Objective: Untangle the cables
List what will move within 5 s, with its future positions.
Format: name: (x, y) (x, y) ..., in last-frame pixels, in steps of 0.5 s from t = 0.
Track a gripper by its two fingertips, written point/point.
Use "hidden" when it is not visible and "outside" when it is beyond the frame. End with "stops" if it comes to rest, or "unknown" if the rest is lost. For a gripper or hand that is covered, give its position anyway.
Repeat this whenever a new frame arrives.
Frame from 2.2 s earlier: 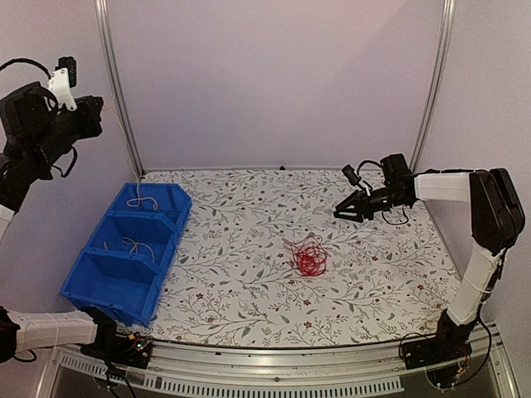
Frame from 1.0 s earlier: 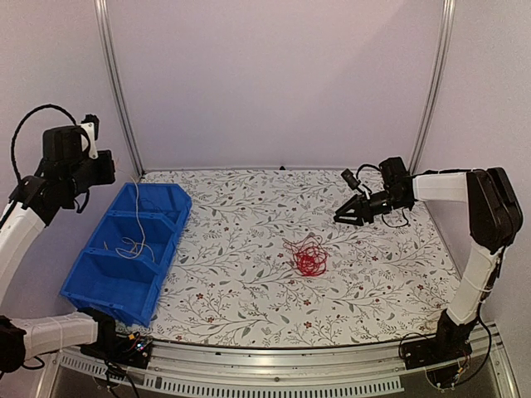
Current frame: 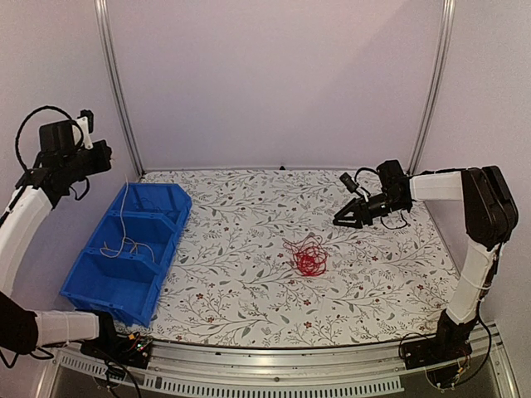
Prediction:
pale yellow cable: (121, 226) (132, 213) (129, 222) (127, 239) (136, 247) stops
robot's left gripper: (110, 151)/(110, 151) (123, 150)/(123, 150) (123, 162)/(123, 162) (122, 205)/(122, 205) (130, 243)/(133, 241) (110, 206)/(137, 194) (125, 128)/(153, 123) (194, 172)/(209, 173) (257, 216)/(267, 219) (264, 222)/(275, 226) (265, 222)/(278, 225)
robot's right gripper: (335, 222)/(336, 218) (335, 223)/(336, 218) (335, 224)/(337, 219) (334, 226)/(336, 221) (334, 226)/(336, 221) (336, 219)/(337, 213) (350, 151)/(359, 135) (325, 207)/(328, 198) (322, 245)/(323, 237) (318, 247)/(320, 238) (321, 239)/(323, 231)

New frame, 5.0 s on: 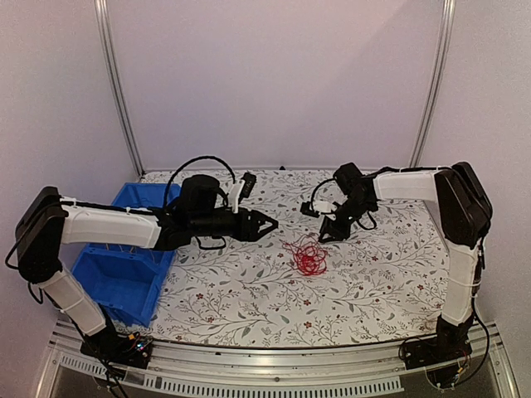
red cable: (309, 256) (308, 254) (307, 238) (326, 202) (346, 167) (354, 160) (344, 191) (335, 200) (330, 204) (326, 188) (315, 181)
red cable: (309, 259) (308, 257) (308, 245) (314, 242) (321, 240) (325, 240) (330, 245) stops
red cable: (310, 260) (309, 259) (308, 248) (314, 245) (321, 241) (325, 242) (331, 247) stops
robot's left gripper: (265, 222)/(278, 225) (269, 229)/(282, 232) (290, 228)/(304, 230) (316, 240)/(318, 240) (317, 241)/(318, 241) (313, 244)/(316, 245) (293, 195)/(305, 204) (315, 139)/(330, 153) (334, 154)/(335, 156) (313, 117)/(313, 118) (298, 109)/(298, 109)
robot's right gripper: (321, 241)/(323, 233) (315, 241)/(317, 233) (312, 212)/(312, 212) (315, 133)/(315, 132) (377, 49)/(377, 49) (411, 29)/(411, 28) (383, 98)/(383, 98) (355, 115)/(355, 114) (347, 127)/(347, 126) (337, 202)/(339, 185) (311, 244)/(314, 229)

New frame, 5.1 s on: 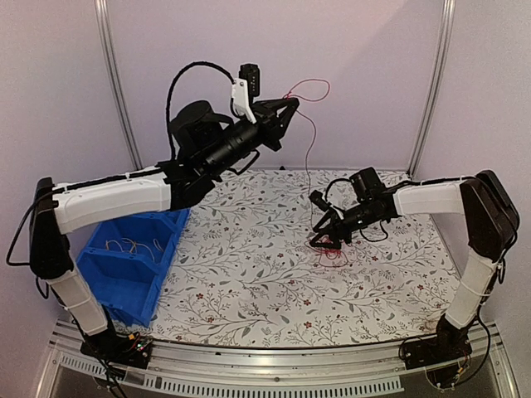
red cable: (313, 181) (271, 137) (245, 135) (244, 120) (234, 116) (217, 133) (190, 141) (165, 149) (98, 167) (54, 182) (99, 215)
red cable: (329, 246) (323, 253) (327, 248) (348, 235) (367, 228) (373, 227) (375, 222) (380, 229) (385, 231) stops
red cable: (330, 250) (321, 256) (326, 251) (348, 239) (372, 235) (380, 238) (380, 238) (380, 238) (385, 237) stops
robot's left gripper: (295, 100)/(295, 100) outside outside outside outside (75, 4)/(76, 4) (35, 29)/(36, 29) outside (4, 28)/(5, 27) (34, 16)/(34, 16) (85, 104)/(85, 104)
robot's right gripper: (311, 244)/(315, 231) (314, 246)/(315, 242) (321, 242)/(325, 237) (341, 231)/(349, 225) (366, 224)/(377, 219) (379, 222)/(381, 221) (393, 214)/(393, 214) (398, 218)/(399, 218) (395, 219)/(400, 217) (381, 211)/(391, 207) (375, 212)/(385, 206)

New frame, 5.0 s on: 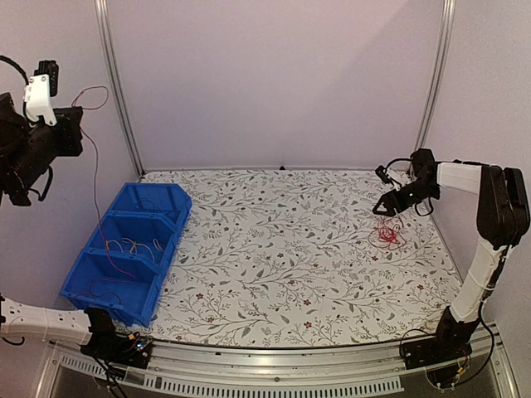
red cable: (100, 216) (93, 257) (115, 281) (117, 286) (120, 289) (120, 291) (118, 292) stops
robot's left gripper: (82, 110)/(82, 110) (79, 180)/(80, 180) (123, 256)/(123, 256) (129, 286)/(129, 286) (113, 279)/(131, 277) (129, 249)/(144, 246) (151, 283)/(162, 283) (158, 289)/(166, 289) (155, 291)/(162, 292) (151, 288)/(152, 288) (143, 291)/(144, 291)
robot's right gripper: (375, 211)/(385, 206) (373, 212)/(383, 206) (372, 214)/(381, 209) (367, 220)/(376, 215) (366, 222)/(375, 218) (365, 222)/(373, 218) (365, 222)/(373, 218) (365, 223)/(373, 219) (365, 225)/(373, 221) (364, 227)/(372, 224) (364, 229)/(372, 225)

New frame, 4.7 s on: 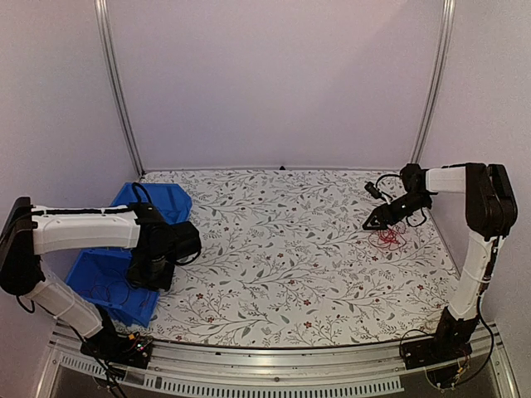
red cable: (387, 232) (387, 232) (387, 232) (387, 233) (387, 235) (386, 235) (384, 234) (361, 227) (330, 221) (328, 214) (329, 193)
red cable: (387, 236) (387, 236) (387, 236) (387, 237) (387, 238) (386, 239) (384, 237) (359, 231) (328, 230) (326, 236) (314, 224)
robot's left gripper: (148, 288)/(148, 288) (139, 290)/(146, 292) (149, 236)/(174, 242) (191, 166)/(227, 180) (233, 192)/(261, 200) (270, 205)/(285, 212) (283, 213)/(296, 220) (302, 209)/(317, 217) (309, 193)/(325, 197) (322, 214)/(327, 214) (327, 192)/(329, 192)
robot's right gripper: (364, 228)/(372, 224) (364, 228)/(371, 224) (370, 187)/(378, 180) (379, 161)/(392, 150) (377, 238)/(382, 228) (376, 236)/(381, 225) (377, 233)/(379, 228) (351, 209)/(351, 208) (332, 198)/(332, 197) (334, 165)/(334, 164) (359, 123)/(359, 122)

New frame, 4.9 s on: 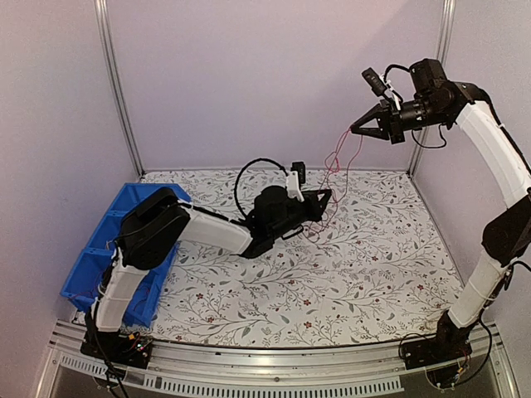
red cable: (335, 181) (312, 230) (303, 248) (301, 244) (302, 240) (315, 219) (344, 183) (362, 164) (381, 141) (377, 142) (353, 174)
red cable: (319, 217) (299, 244) (291, 255) (295, 252) (296, 252) (300, 252) (303, 251) (306, 251) (303, 251) (303, 254) (306, 261)
robot's left gripper: (327, 194)/(327, 194) (301, 234)/(304, 234) (299, 215)/(301, 215) (306, 202)/(307, 203) (307, 203)/(309, 203) (323, 180)/(327, 181) (312, 191)/(324, 194) (284, 219)/(310, 234) (253, 199)/(280, 215) (280, 195)/(299, 206) (299, 211)/(319, 212)
robot's right gripper: (354, 128)/(354, 128) (386, 89)/(384, 86) (364, 170)/(366, 164) (326, 226)/(327, 213) (306, 225)/(307, 221) (331, 147)/(331, 147) (355, 121)/(355, 120) (379, 95)/(379, 94) (395, 49)/(395, 49) (378, 86)/(379, 86) (360, 106)/(361, 106)

